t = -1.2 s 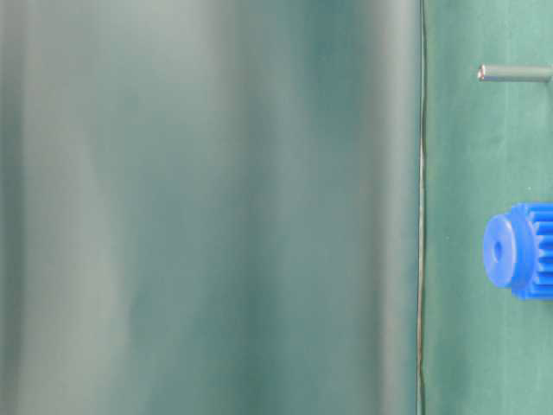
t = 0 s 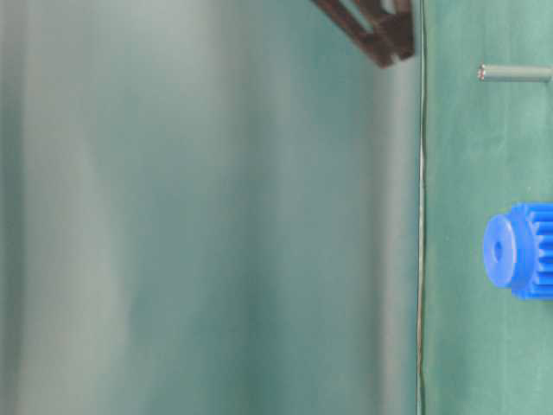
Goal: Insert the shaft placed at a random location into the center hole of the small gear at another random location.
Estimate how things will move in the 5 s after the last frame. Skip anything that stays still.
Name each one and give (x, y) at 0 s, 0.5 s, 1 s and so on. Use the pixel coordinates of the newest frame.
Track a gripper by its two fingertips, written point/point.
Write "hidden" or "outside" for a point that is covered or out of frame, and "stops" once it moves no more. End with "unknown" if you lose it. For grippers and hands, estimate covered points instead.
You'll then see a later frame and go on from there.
silver metal shaft: (515, 73) (515, 73) (514, 74) (496, 76) (440, 78) (434, 103) (433, 195) (436, 243) (460, 251) (487, 251) (508, 251)
black robot gripper: (406, 55)/(385, 64) (479, 75)/(454, 76) (493, 90)/(480, 89) (472, 93)/(462, 92) (416, 95)/(408, 94) (411, 119)/(403, 118) (406, 213)/(402, 210) (410, 262)/(406, 258) (434, 271)/(428, 267) (461, 270)/(455, 266) (482, 268)/(474, 264)

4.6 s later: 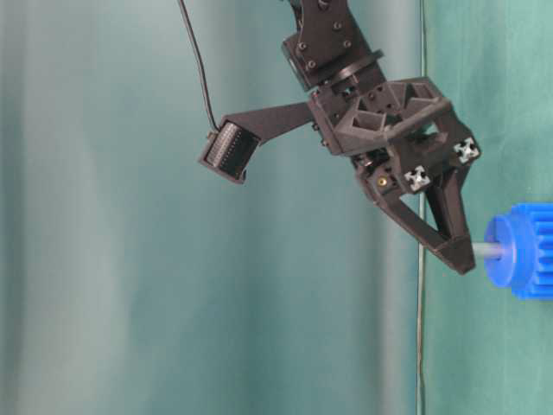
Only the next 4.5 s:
silver metal shaft: (493, 251) (511, 251) (515, 251) (518, 251) stops
black robot gripper: (467, 270)/(460, 265) (486, 268)/(478, 264) (471, 272)/(459, 263) (456, 275)/(439, 262) (441, 279)/(420, 261) (404, 212)/(386, 202) (367, 144)/(351, 142) (362, 120)/(345, 121) (357, 97)/(340, 101) (353, 82)/(337, 88)

